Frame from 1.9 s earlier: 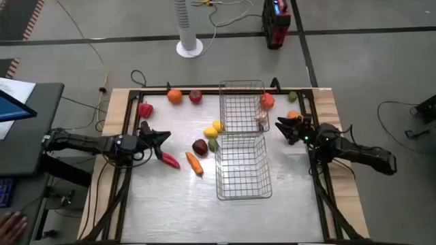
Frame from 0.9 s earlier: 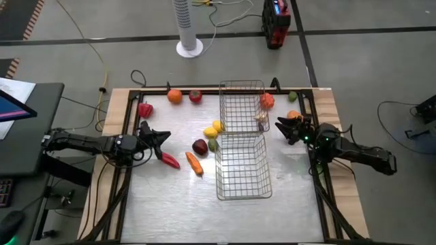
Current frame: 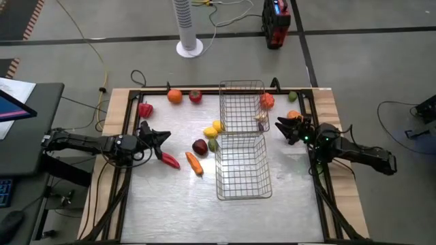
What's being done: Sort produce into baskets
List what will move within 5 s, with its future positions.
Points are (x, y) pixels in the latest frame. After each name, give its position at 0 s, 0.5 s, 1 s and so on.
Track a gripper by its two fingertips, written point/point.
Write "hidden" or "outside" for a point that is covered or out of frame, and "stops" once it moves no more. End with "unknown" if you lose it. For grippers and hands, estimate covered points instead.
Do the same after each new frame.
red chili pepper: (168, 159) (168, 159) (168, 159) (168, 159) (168, 159) (168, 159) (168, 159) (166, 160) (164, 160) (164, 159) (191, 147)
robot's left gripper: (171, 133)/(171, 134) (171, 133)/(171, 134) (169, 127)/(169, 127) (170, 128)/(170, 128) (166, 120)/(166, 120) (176, 129)/(176, 129) (190, 143)/(190, 145) (176, 155)/(177, 163) (169, 156)/(167, 165) (167, 156)/(166, 162) (196, 148)/(196, 153)
robot's right gripper: (275, 123)/(278, 118) (275, 123)/(278, 118) (275, 123)/(278, 118) (276, 122)/(278, 117) (278, 119)/(278, 118) (284, 106)/(284, 107) (274, 97)/(279, 95) (271, 99)/(275, 91) (270, 106)/(274, 98) (270, 105)/(275, 97) (271, 100)/(276, 92)

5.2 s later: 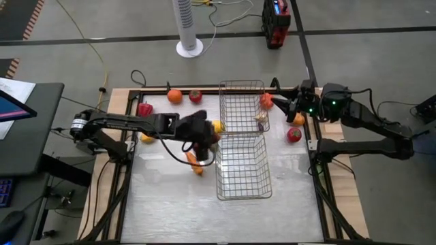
red chili pepper: (209, 139) (225, 146) (237, 151) stops
long orange pepper: (194, 163) (194, 163) (194, 163) (194, 163) (194, 162) (196, 155) (198, 149) (210, 148) (236, 155) (246, 163) (247, 165)
robot's left gripper: (219, 134)/(219, 140) (239, 128)/(242, 135) (224, 145)/(228, 154) (201, 158)/(200, 167) (203, 159)/(200, 168) (197, 163)/(192, 171) (196, 158)/(195, 163) (222, 138)/(222, 145) (234, 132)/(237, 143) (204, 138)/(204, 148) (202, 139)/(199, 151)
robot's right gripper: (271, 98)/(276, 91) (270, 98)/(275, 91) (270, 100)/(275, 92) (265, 103)/(271, 95) (264, 108)/(268, 99) stops

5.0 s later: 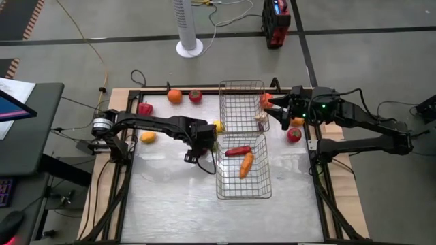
dark purple fruit: (200, 147) hidden hidden (211, 117) (233, 103) (234, 111) (236, 124) (232, 125) stops
robot's left gripper: (202, 139)/(199, 151) (199, 142)/(194, 156) (199, 143)/(196, 155) (204, 121)/(204, 132) (230, 97)/(236, 106) (229, 95)/(238, 106) (210, 104)/(217, 116) (203, 123)/(206, 133) (209, 124)/(211, 135) (207, 126)/(210, 137) (212, 127)/(214, 136)

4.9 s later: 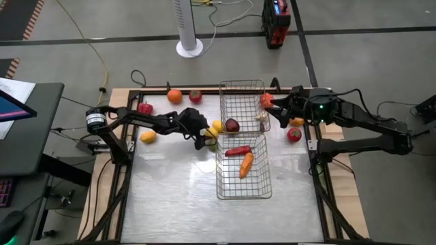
yellow lemon: (211, 133) (211, 135) (211, 134) (212, 131) (204, 131) (216, 114) (228, 113) (235, 111) (237, 100) stops
green lime: (213, 145) (213, 145) (212, 146) (207, 150) (205, 152) (204, 151) (205, 152) (204, 152) (204, 151) hidden hidden
robot's left gripper: (210, 128)/(212, 137) (208, 126)/(211, 134) (213, 129)/(214, 137) (212, 130)/(212, 137) (206, 128)/(207, 133) (216, 112)/(218, 117) (228, 109)/(231, 114) (224, 109)/(228, 119) (203, 137)/(207, 145) (196, 141)/(206, 148) (195, 143)/(207, 151)

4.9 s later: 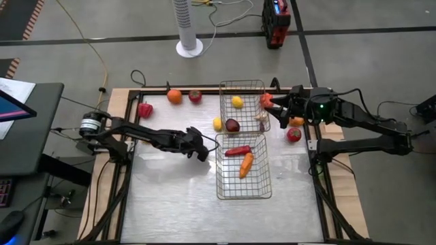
green lime: hidden hidden hidden hidden (200, 145) (207, 127) (227, 115) (232, 113) (240, 113) stops
robot's left gripper: (195, 142)/(207, 150) (192, 145)/(202, 154) (188, 148)/(193, 157) (192, 145)/(196, 153) (196, 147)/(199, 153) (200, 122)/(204, 126) (227, 115)/(232, 119) (225, 112)/(232, 121) (195, 120)/(201, 129) (156, 130)/(164, 137) (146, 131)/(153, 140)

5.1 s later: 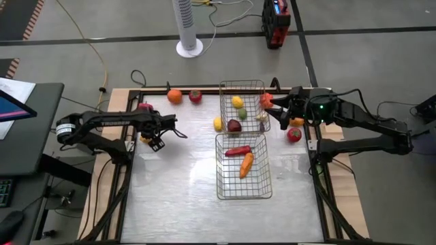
yellow-orange mango: (148, 137) (148, 138) (148, 139) (171, 130) (207, 109) (228, 103) (233, 109) stops
red tomato: (196, 96) (196, 96) (196, 96) (196, 96) hidden (196, 96) hidden (196, 96) (196, 96) (191, 103) (181, 119)
robot's left gripper: (145, 131)/(151, 140) (143, 135)/(150, 143) (143, 138)/(149, 145) (161, 130)/(166, 135) (208, 107)/(212, 112) (226, 104)/(232, 110) (223, 104)/(231, 111) (178, 96)/(189, 101) (185, 89)/(195, 92) (192, 94)/(202, 100) (190, 98)/(200, 106)

